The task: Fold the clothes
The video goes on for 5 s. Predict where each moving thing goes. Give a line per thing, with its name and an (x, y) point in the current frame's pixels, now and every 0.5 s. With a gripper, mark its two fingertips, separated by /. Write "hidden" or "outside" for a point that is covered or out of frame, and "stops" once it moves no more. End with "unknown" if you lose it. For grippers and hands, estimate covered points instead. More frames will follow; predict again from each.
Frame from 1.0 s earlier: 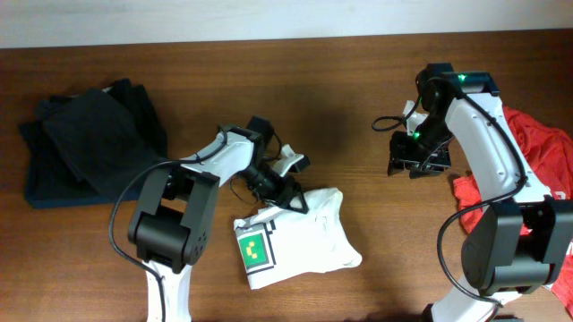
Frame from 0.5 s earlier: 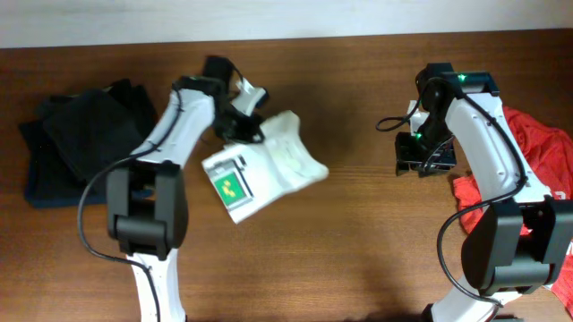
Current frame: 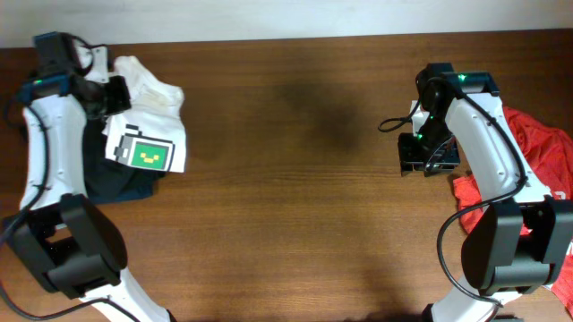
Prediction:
white folded shirt with green graphic: (147, 117) (123, 124) (100, 132) (95, 133) stops
robot's left gripper: (128, 98)/(128, 98) (75, 91)/(75, 91) (24, 135)/(63, 110) (149, 141)/(190, 132) (123, 171)/(175, 164) (124, 246)/(179, 240) (125, 250)/(180, 244) stops
robot's right gripper: (403, 174)/(425, 175) (403, 175)/(425, 175) (403, 176)/(426, 176) (375, 172)/(415, 177) (402, 187)/(447, 182) (406, 226)/(454, 216) (400, 225)/(450, 205) (397, 209)/(448, 193) (397, 199)/(445, 189) stops

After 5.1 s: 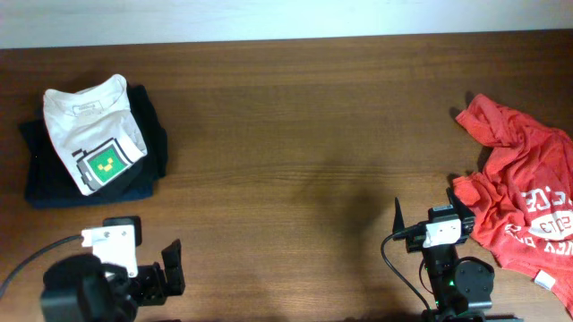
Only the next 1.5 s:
robot's left gripper: (122, 246)/(178, 242) (136, 215)/(186, 212) (146, 204)/(195, 207) (146, 204)/(195, 207)

